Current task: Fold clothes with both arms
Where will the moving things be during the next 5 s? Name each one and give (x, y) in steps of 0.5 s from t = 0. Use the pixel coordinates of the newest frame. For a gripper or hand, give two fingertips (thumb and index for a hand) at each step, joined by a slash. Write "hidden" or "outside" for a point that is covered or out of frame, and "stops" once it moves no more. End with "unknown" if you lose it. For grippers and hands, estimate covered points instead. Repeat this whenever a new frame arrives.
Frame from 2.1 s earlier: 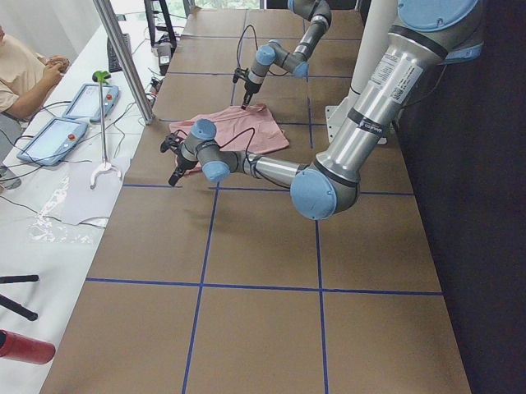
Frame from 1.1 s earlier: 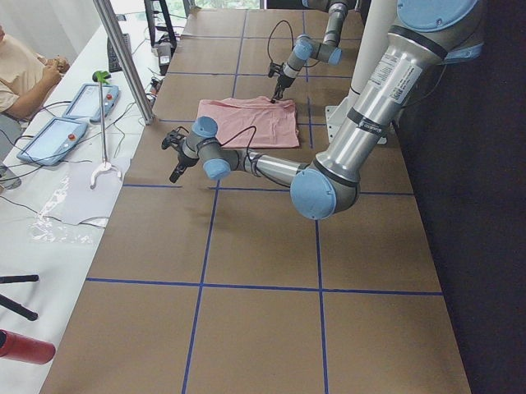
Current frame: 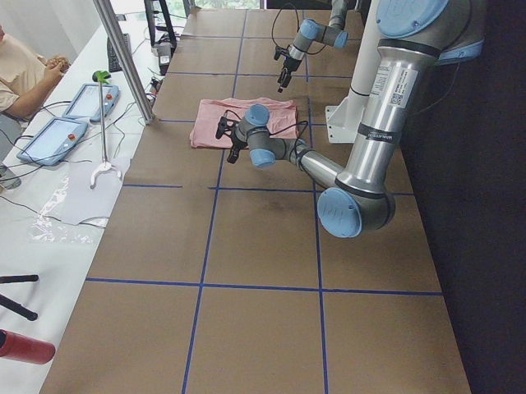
human hand on the left: (57, 59)/(67, 63) (57, 59)/(67, 63) (57, 58)/(67, 63) (59, 56)/(68, 60) (62, 54)/(69, 58) (60, 55)/(68, 59) (59, 57)/(66, 61) (57, 56)/(65, 59) (55, 54)/(62, 53) stops
robot's left gripper: (228, 161)/(233, 143) (267, 151)/(266, 133) (275, 149)/(272, 138) (285, 151)/(280, 140) (298, 149)/(295, 140) (299, 147)/(297, 141) (297, 147)/(294, 140) (296, 147)/(294, 142) stops
robot's right gripper: (279, 93)/(279, 84) (279, 93)/(279, 84) (280, 93)/(279, 84) (279, 93)/(279, 84) (279, 93)/(279, 84) (280, 93)/(279, 85) (280, 93)/(279, 85) (280, 94)/(280, 85) (284, 97)/(285, 89) (289, 104)/(292, 97) (287, 111)/(291, 103)

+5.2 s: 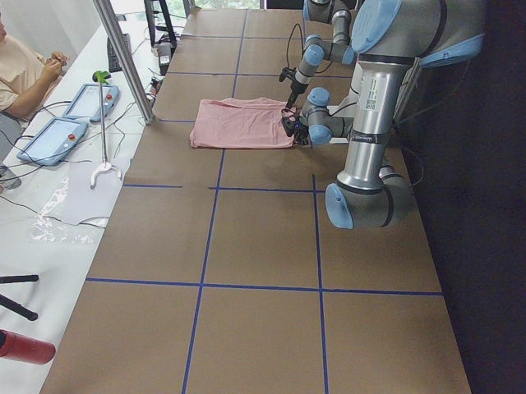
pink shirt: (245, 125) (245, 125) (245, 125) (244, 124) (243, 124) (262, 122) (277, 121) (272, 125) (268, 126) (265, 126) (262, 126)
human hand on the left: (54, 55)/(64, 57) (53, 55)/(61, 56) (52, 54)/(59, 52) (51, 54)/(58, 51) (51, 53)/(58, 50) (51, 55)/(59, 52) (50, 56)/(59, 53) (51, 54)/(59, 51) (51, 54)/(59, 51) (49, 54)/(57, 51) (47, 54)/(54, 52)
human hand on the right: (54, 61)/(62, 60) (54, 61)/(63, 60) (53, 60)/(61, 58) (52, 60)/(60, 57) (52, 59)/(59, 56) (52, 60)/(58, 57) (51, 61)/(57, 57) (49, 57)/(57, 54) (49, 57)/(57, 54) (49, 57)/(55, 53) (48, 56)/(53, 52)
robot's left gripper: (294, 143)/(294, 143) (295, 144)/(295, 143) (295, 143)/(294, 143) (295, 143)/(295, 143) (295, 142)/(295, 142) (304, 117)/(304, 117) (315, 100)/(315, 100) (290, 111)/(290, 111) (261, 128)/(261, 128) (236, 143)/(236, 141) (226, 149)/(231, 135)
robot's right gripper: (287, 112)/(290, 105) (286, 114)/(290, 107) (286, 114)/(290, 108) (287, 113)/(287, 113) (287, 112)/(287, 112) (294, 90)/(294, 90) (303, 70)/(303, 70) (285, 85)/(285, 85) (261, 99)/(261, 99) (243, 106)/(244, 105) (238, 106)/(241, 97)

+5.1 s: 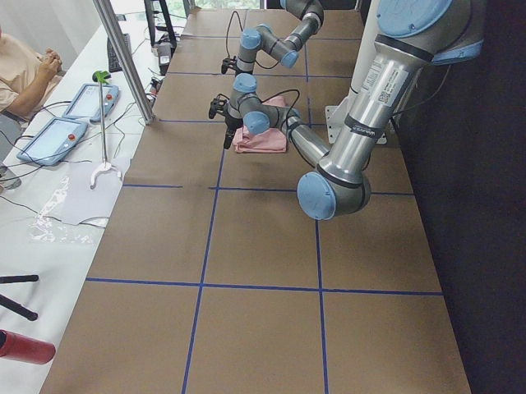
human hand on the left: (47, 54)/(53, 52) (47, 54)/(53, 51) (47, 54)/(53, 51) (47, 53)/(53, 51) (47, 53)/(53, 50) (49, 55)/(57, 53) (52, 57)/(61, 56) (54, 57)/(64, 57) (55, 57)/(66, 58) (54, 58)/(64, 59) (52, 59)/(61, 59)
human hand on the right: (48, 56)/(53, 52) (48, 56)/(52, 51) (48, 57)/(50, 50) (48, 57)/(49, 49) (48, 58)/(51, 49) (51, 59)/(57, 53) (54, 61)/(63, 58) (55, 63)/(65, 61) (56, 65)/(66, 64) (54, 65)/(64, 64) (52, 63)/(60, 61)
robot's left gripper: (226, 148)/(231, 133) (227, 141)/(233, 125) (219, 146)/(229, 131) (213, 186)/(225, 169) (214, 235)/(222, 213) (210, 289)/(219, 260) (224, 299)/(229, 268) (226, 296)/(232, 266) stops
robot's right gripper: (238, 105)/(241, 96) (240, 91)/(242, 81) (239, 57)/(239, 47) (250, 31)/(248, 22) (258, 19)/(259, 10) (268, 9)/(268, 1) stops

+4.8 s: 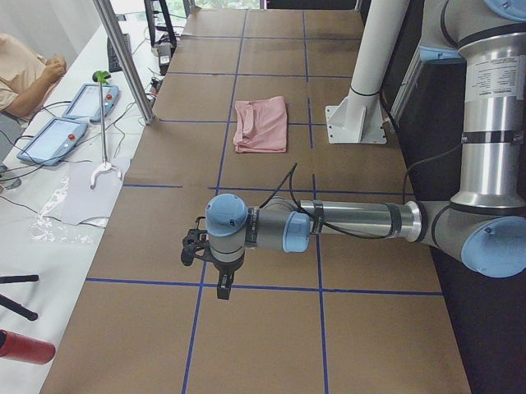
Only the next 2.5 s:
robot's left gripper: (226, 293)/(233, 263) (230, 296)/(235, 266) (235, 300)/(240, 270) stops

